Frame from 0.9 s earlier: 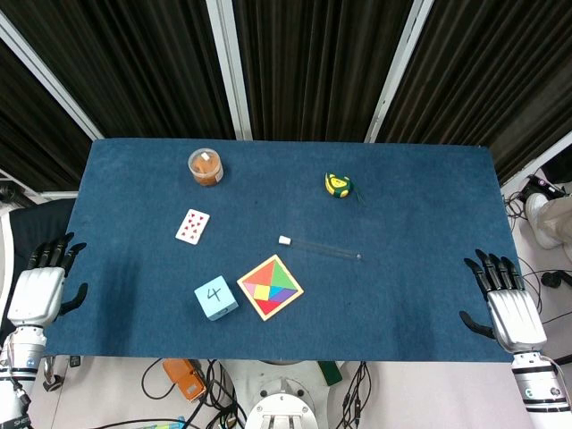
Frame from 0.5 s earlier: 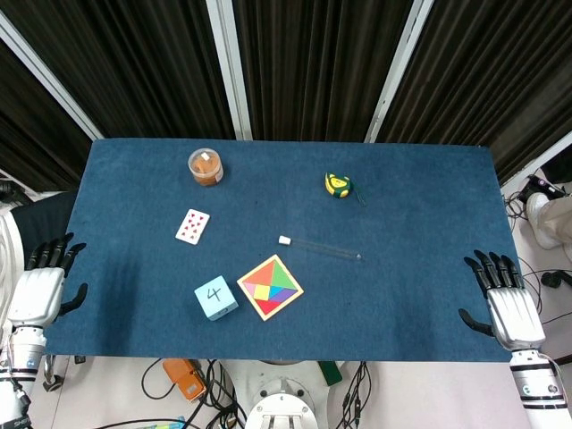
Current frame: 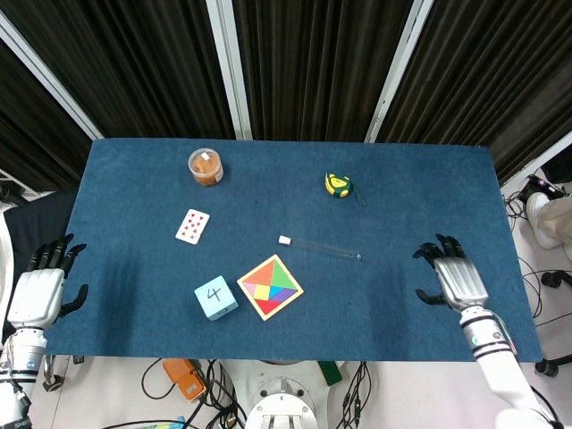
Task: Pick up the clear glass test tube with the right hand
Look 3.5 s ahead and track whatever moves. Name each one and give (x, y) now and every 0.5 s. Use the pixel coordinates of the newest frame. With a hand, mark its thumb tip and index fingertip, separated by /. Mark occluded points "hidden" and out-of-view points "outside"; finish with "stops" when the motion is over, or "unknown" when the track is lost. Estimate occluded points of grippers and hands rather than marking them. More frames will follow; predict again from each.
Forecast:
clear glass test tube with white cap: (320, 248) (320, 248) (320, 248) (320, 248) (319, 246) (317, 244) (322, 238) (332, 232)
right hand: (416, 290)/(414, 256) (324, 268)/(322, 245) (319, 254)/(318, 231) (307, 252)/(308, 241) (308, 249)/(310, 240) (306, 247)/(307, 237) (310, 243)/(312, 232) (320, 238)/(322, 227)

